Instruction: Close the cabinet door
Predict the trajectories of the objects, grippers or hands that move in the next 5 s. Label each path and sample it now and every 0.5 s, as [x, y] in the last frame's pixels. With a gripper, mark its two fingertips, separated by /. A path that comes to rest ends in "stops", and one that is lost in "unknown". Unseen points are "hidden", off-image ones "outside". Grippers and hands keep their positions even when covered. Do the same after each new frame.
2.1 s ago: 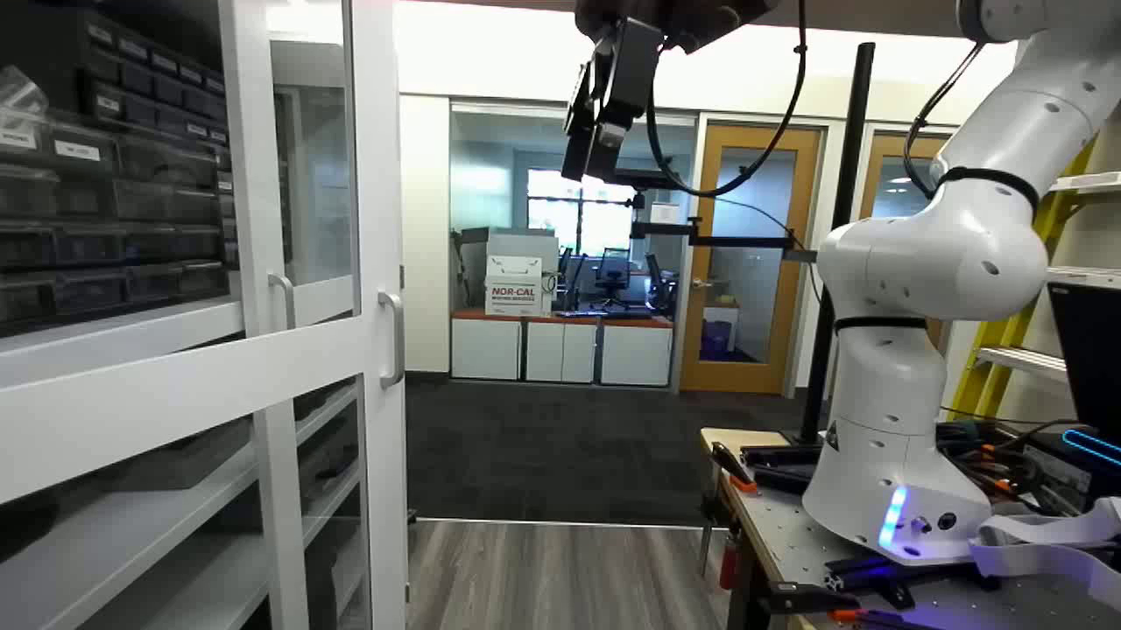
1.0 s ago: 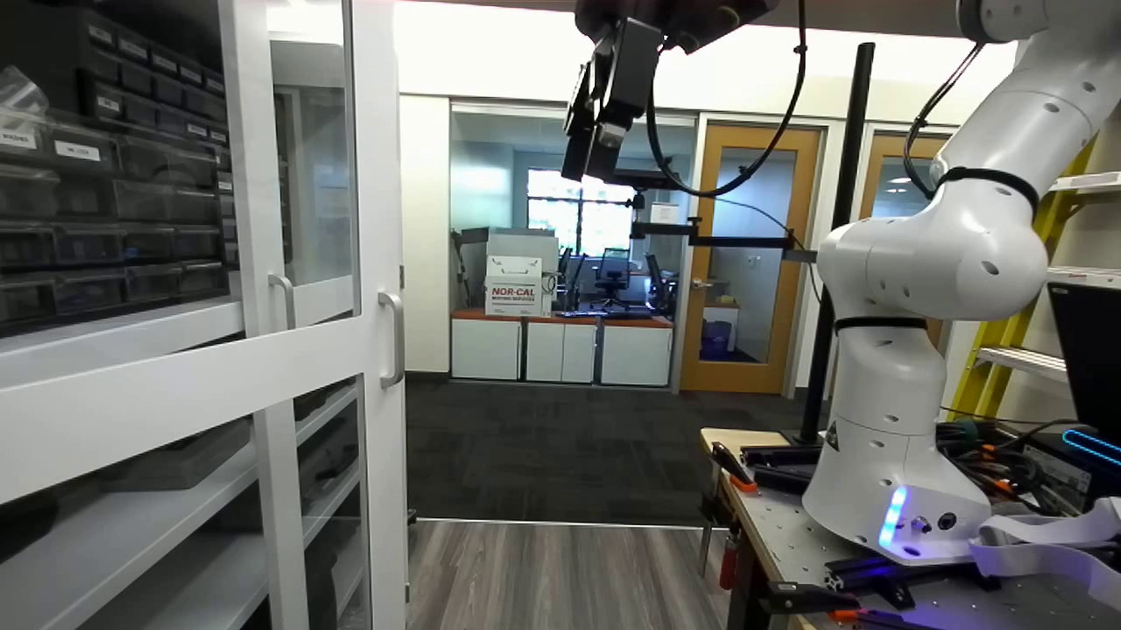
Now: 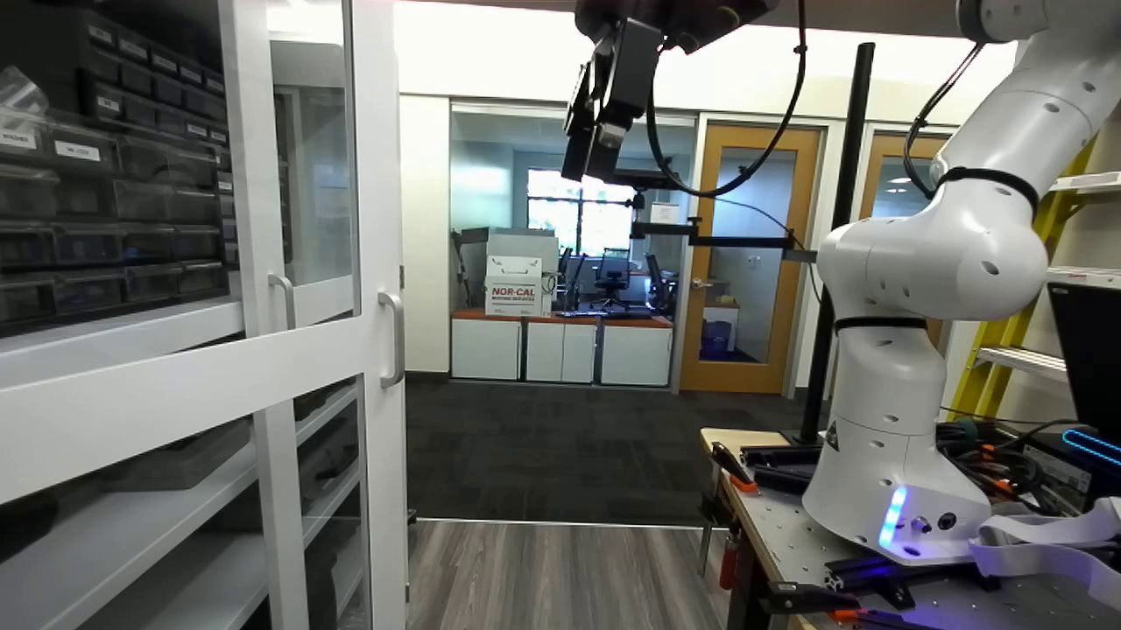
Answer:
gripper: [569, 178]/[593, 177] [568, 181]/[590, 181] [549, 194]/[542, 197] [520, 224]/[498, 231] [513, 240]/[487, 252] [512, 243]/[486, 257] [498, 258]/[465, 276] [464, 271]/[423, 290] [434, 280]/[387, 299] [426, 288]/[374, 303] [409, 303]/[372, 312]

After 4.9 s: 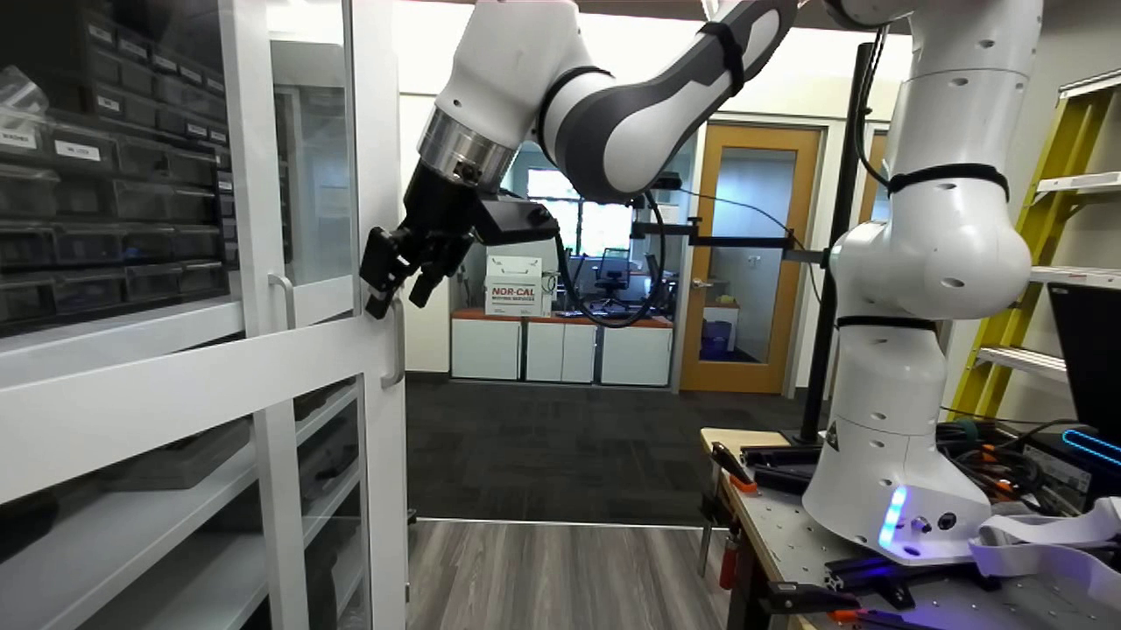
white-framed glass cabinet door: [200, 333] [199, 333] [198, 333] [192, 333] [177, 333] [160, 333] [143, 333] [130, 333] stops
gripper: [412, 302]/[373, 311] [390, 307]/[377, 310] [389, 308]/[380, 309] [382, 307]/[374, 309] [352, 304]/[344, 306] [317, 301]/[308, 303] [278, 298]/[270, 301] [248, 296]/[240, 299] [253, 296]/[238, 303] [259, 293]/[224, 314] [274, 288]/[234, 313]

